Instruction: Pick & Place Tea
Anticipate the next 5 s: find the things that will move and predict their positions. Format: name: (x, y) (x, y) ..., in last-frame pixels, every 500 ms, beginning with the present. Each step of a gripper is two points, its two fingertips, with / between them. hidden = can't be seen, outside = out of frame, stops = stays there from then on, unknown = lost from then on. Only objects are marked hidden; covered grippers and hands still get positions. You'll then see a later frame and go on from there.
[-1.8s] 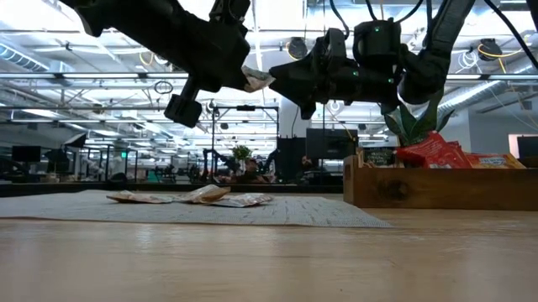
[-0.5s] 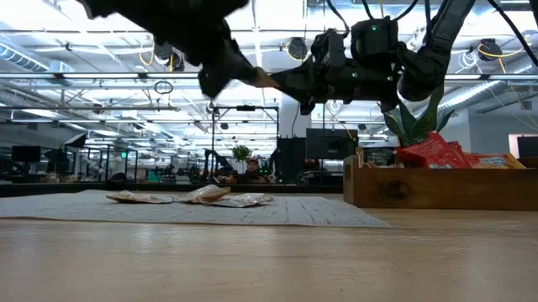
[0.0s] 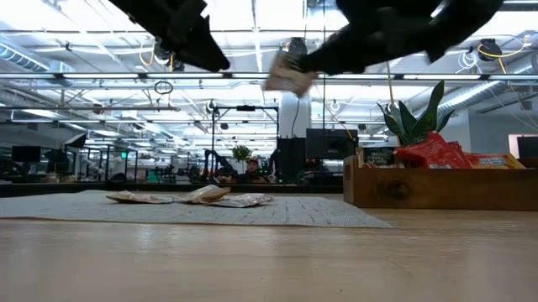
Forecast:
brown tea packet: (291, 74) (322, 91) (354, 107) (385, 124) (384, 147) (384, 164) (383, 171) stops
glossy printed tea packet: (240, 200) (240, 200) (240, 200) (240, 200) (240, 200) (240, 200) (240, 200) (240, 200) (240, 200) (240, 200) (251, 200)
robot's left gripper: (224, 69)/(234, 66) (213, 97)/(226, 95) (216, 96)/(228, 94) (217, 96)/(228, 93) (217, 96)/(228, 93) (217, 96)/(229, 92) (217, 96)/(229, 92) (216, 97)/(228, 93) (205, 123)/(210, 117) (204, 182)/(205, 181) (215, 210)/(224, 214)
robot's right gripper: (295, 61)/(295, 61) (361, 101)/(361, 101) (379, 121)/(379, 121) (385, 106)/(385, 106) (385, 137)/(385, 137) (383, 145)/(383, 145) (382, 149)/(381, 148) (370, 135)/(369, 127) (352, 102)/(353, 96) (353, 99)/(354, 93) (353, 94)/(354, 89)

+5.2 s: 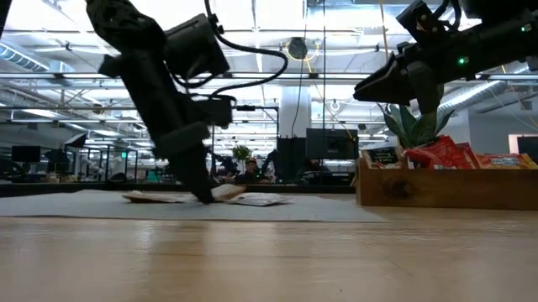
brown tea packet: (219, 194) (217, 194) (216, 194) (215, 193) (215, 183) (241, 146) (281, 108) (285, 109) (284, 110) (290, 108) (300, 103)
robot's left gripper: (213, 201)/(219, 205) (213, 169)/(225, 169) (217, 188)/(230, 197) (207, 192)/(220, 203) (206, 204)/(207, 204) (229, 151)/(229, 151) (275, 114)/(275, 114) (275, 115)/(275, 116) (274, 116)/(274, 117) (275, 116)/(274, 117) (284, 147)/(287, 153)
robot's right gripper: (353, 95)/(354, 89) (353, 95)/(354, 90) (354, 97)/(355, 92) (354, 98)/(355, 93) (354, 99)/(355, 94) (345, 92)/(344, 92) (318, 102)/(318, 107) (300, 107)/(300, 115) (299, 97)/(298, 105) (292, 103)/(292, 104) (298, 96)/(298, 96)

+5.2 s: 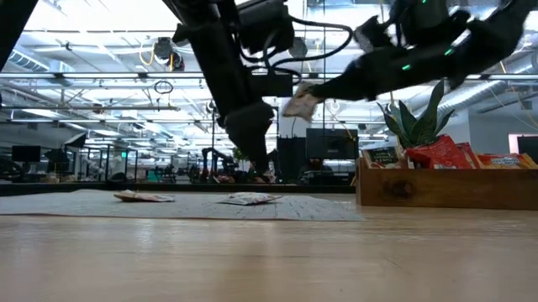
brown tea packet: (303, 102) (377, 119) (393, 154) (386, 173) (387, 174) (387, 174) (387, 174) (387, 174) (388, 174) (388, 173) (384, 172)
robot's left gripper: (266, 164)/(272, 170) (291, 133)/(295, 130) (283, 88)/(284, 75) (279, 95)/(281, 83) (277, 98)/(279, 86) (276, 101)/(279, 90) stops
robot's right gripper: (310, 90)/(310, 90) (378, 102)/(378, 102) (392, 136)/(392, 136) (381, 159)/(380, 159) (375, 136)/(373, 132) (364, 106)/(364, 106) (378, 170)/(378, 170) (388, 182)/(388, 182) (392, 189)/(392, 189) (390, 184)/(390, 184) (383, 191)/(383, 191)

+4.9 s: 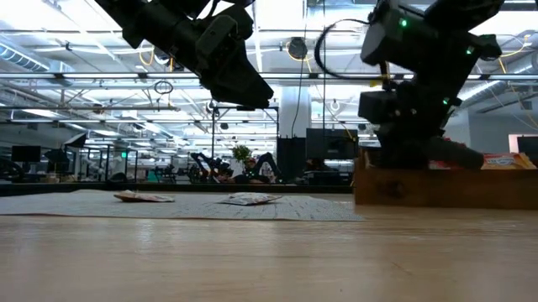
brown tea packet: (144, 197) (144, 197) (144, 197) (144, 197) (144, 197) (144, 197) (145, 197) (148, 194) (162, 180) (272, 51) (292, 72)
robot's left gripper: (273, 104)/(277, 94) (273, 104)/(277, 95) (273, 104)/(277, 95) (264, 117)/(268, 108) (139, 180)/(143, 180) (111, 183)/(123, 185) (126, 207)/(140, 199) (131, 207)/(140, 203) (159, 183)/(159, 182) (261, 51)/(261, 51) (285, 76)/(285, 76)
robot's right gripper: (385, 188)/(385, 188) (386, 196)/(386, 196) (376, 174)/(376, 174) (362, 86)/(362, 86) (383, 43)/(383, 43) (387, 51)/(387, 51) (387, 54)/(387, 54) (387, 56)/(387, 56) (387, 56)/(387, 56) (364, 69)/(364, 69) (328, 79)/(330, 81)

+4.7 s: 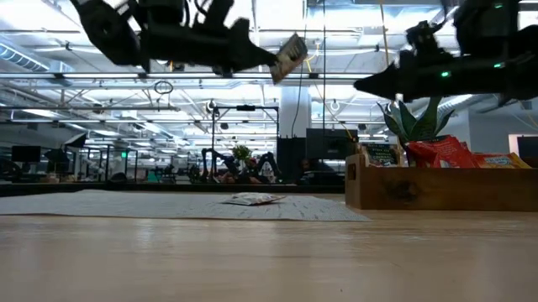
brown tea packet: (288, 58) (295, 81) (293, 88) (297, 88) (302, 87) (346, 89) (385, 120) (391, 152) (386, 163) (380, 169) (379, 172)
robot's left gripper: (276, 54)/(276, 54) (285, 76)/(285, 76) (282, 84)/(282, 84) (285, 81)/(285, 81) (285, 84)/(286, 84) (277, 102)/(286, 97) (278, 110)/(289, 102) (278, 110)/(289, 103) (277, 112)/(288, 105) stops
robot's right gripper: (354, 83)/(354, 83) (313, 79)/(315, 84) (307, 81)/(309, 87) (299, 85)/(301, 89) (305, 84)/(305, 84) (344, 81)/(344, 81) (391, 97)/(391, 97) (392, 140)/(392, 140) (384, 162)/(384, 162) (381, 159)/(381, 159) (378, 155)/(377, 153)

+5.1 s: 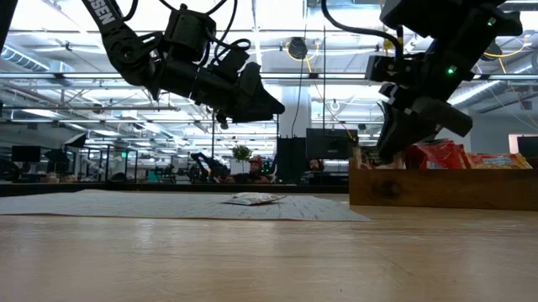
glossy printed tea packet: (253, 199) (253, 199) (253, 199) (253, 199) (253, 199) (252, 199) (243, 203) (235, 208) stops
gray woven placemat: (177, 205) (177, 205) (177, 205) (177, 205) (177, 205) (177, 205) (188, 214) (200, 224) stops
robot's left gripper: (277, 115)/(288, 108) (276, 117)/(287, 111) (251, 169)/(260, 167) (248, 161)/(256, 160) (248, 182)/(250, 183) (229, 202)/(229, 202) (240, 179)/(240, 179) (249, 154)/(250, 150) (250, 150)/(270, 144) (251, 197)/(270, 197) (238, 221)/(258, 225)
robot's right gripper: (378, 156)/(376, 153) (375, 143)/(373, 140) (354, 87)/(354, 86) (350, 95)/(350, 94) (352, 90)/(352, 88) (352, 90)/(352, 88) (352, 90)/(352, 88) (352, 91)/(352, 89) (352, 89)/(351, 87) (353, 93)/(352, 92) (353, 95)/(353, 93)

